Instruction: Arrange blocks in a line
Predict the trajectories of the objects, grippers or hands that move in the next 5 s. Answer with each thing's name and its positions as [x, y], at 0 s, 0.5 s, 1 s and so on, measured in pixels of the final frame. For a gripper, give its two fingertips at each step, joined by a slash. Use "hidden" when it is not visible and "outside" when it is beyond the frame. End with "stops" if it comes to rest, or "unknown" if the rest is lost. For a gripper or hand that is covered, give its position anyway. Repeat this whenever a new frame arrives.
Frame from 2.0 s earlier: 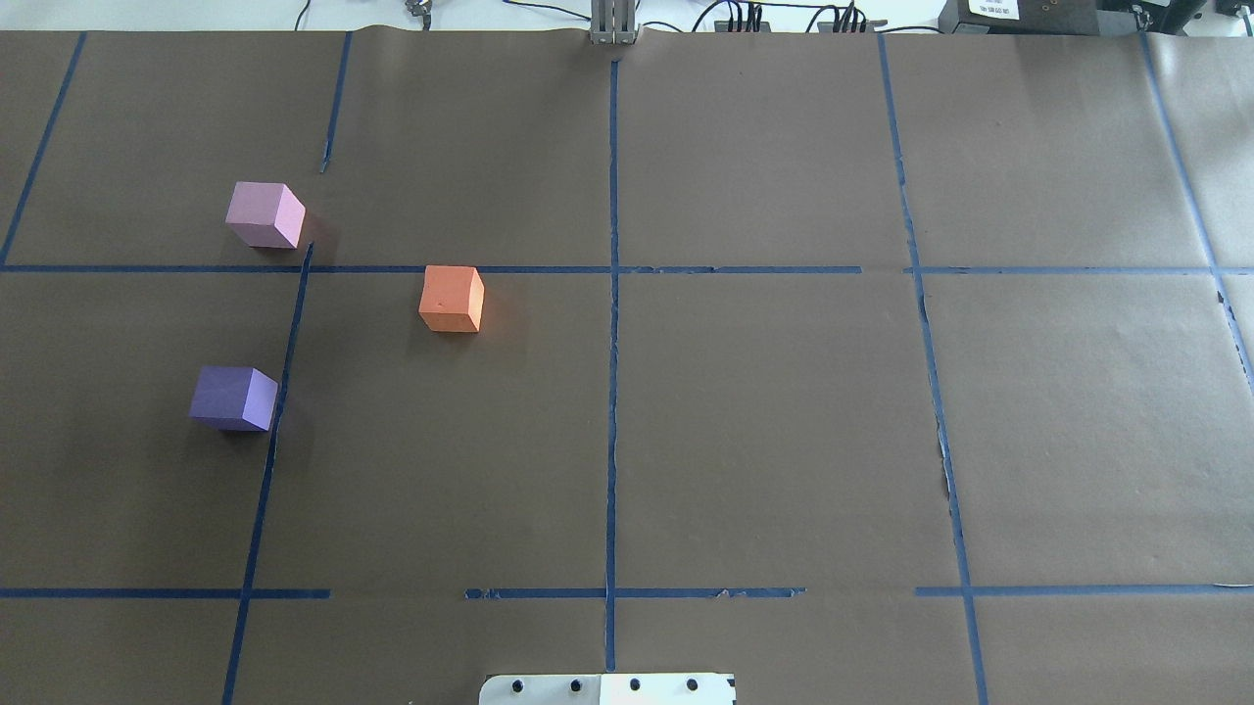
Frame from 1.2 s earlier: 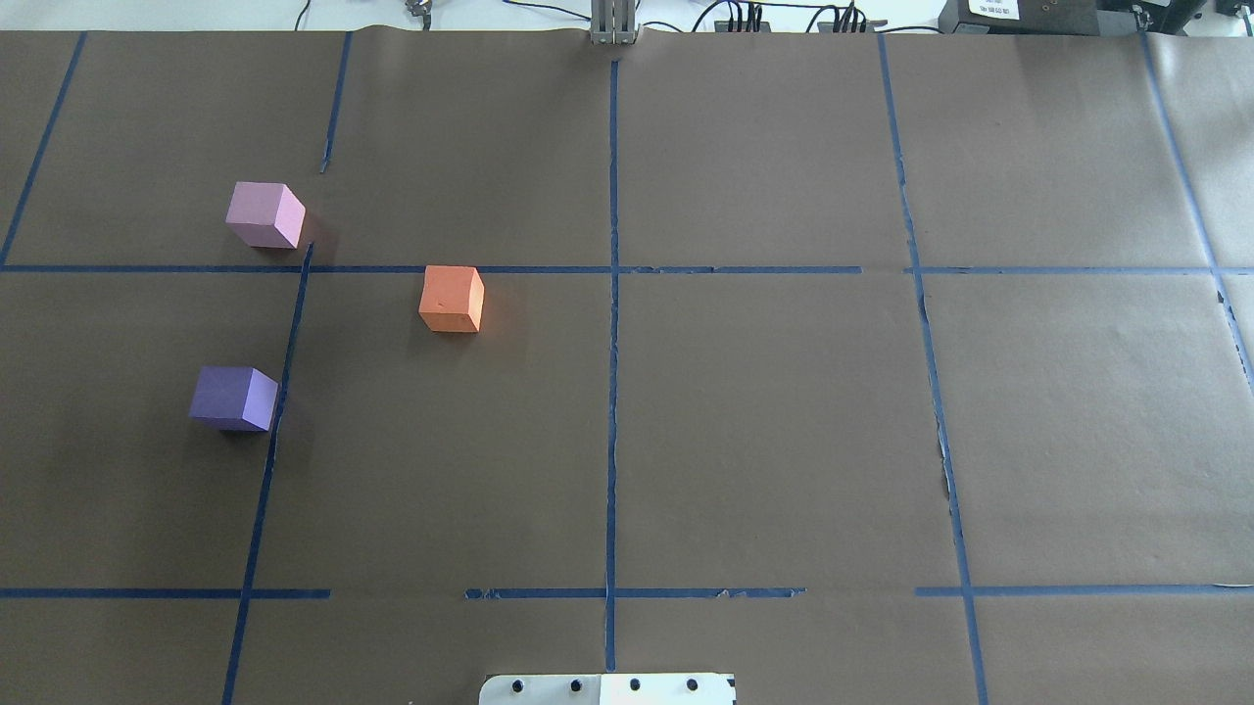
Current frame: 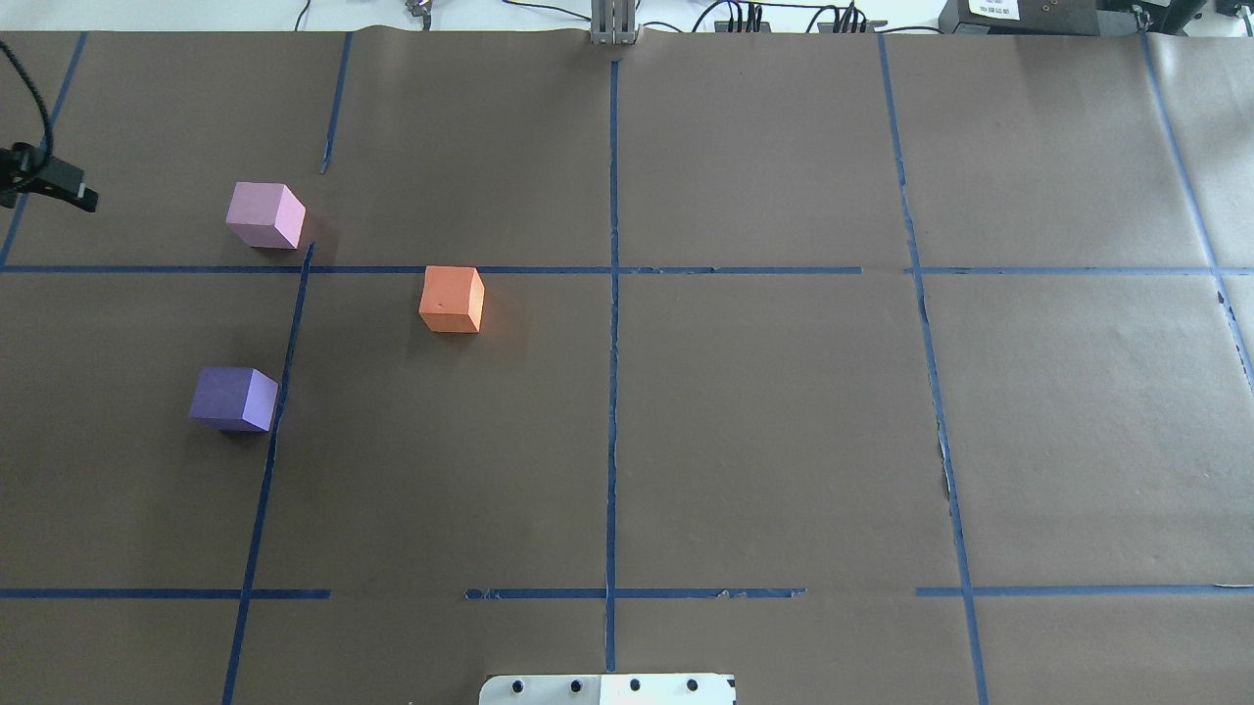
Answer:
orange block: [451, 300] [451, 300] [451, 300] [451, 300] [451, 300] [451, 300] [451, 300] [451, 300] [403, 269] [354, 237] [301, 235]
robot's left gripper: [16, 198]/[89, 204] [226, 223]/[298, 224] [382, 274]/[454, 273] [406, 307]/[479, 309] [402, 296]/[474, 304] [410, 282]/[480, 289] [418, 283]/[486, 290] [424, 293]/[479, 298] [422, 269]/[463, 272] [298, 218]/[341, 223] [204, 252]/[245, 255]

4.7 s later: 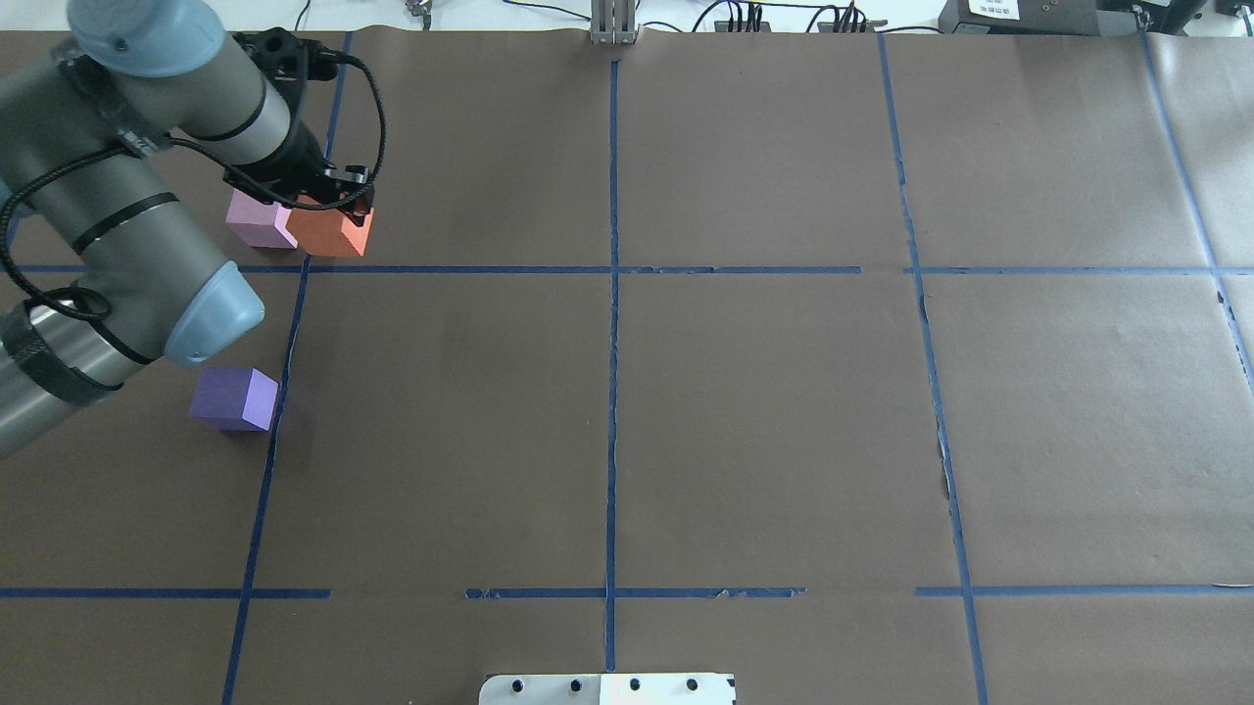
orange block: [331, 221] [273, 247] [225, 273] [255, 296] stops
robot's left gripper: [235, 234]/[278, 239] [201, 261]/[242, 263] [216, 271]/[255, 271] [244, 291]/[283, 292] [244, 295]/[282, 296] [240, 297]/[278, 298] [227, 297]/[284, 298] [215, 291]/[282, 293] [156, 253]/[228, 252] [58, 200]/[135, 205] outside

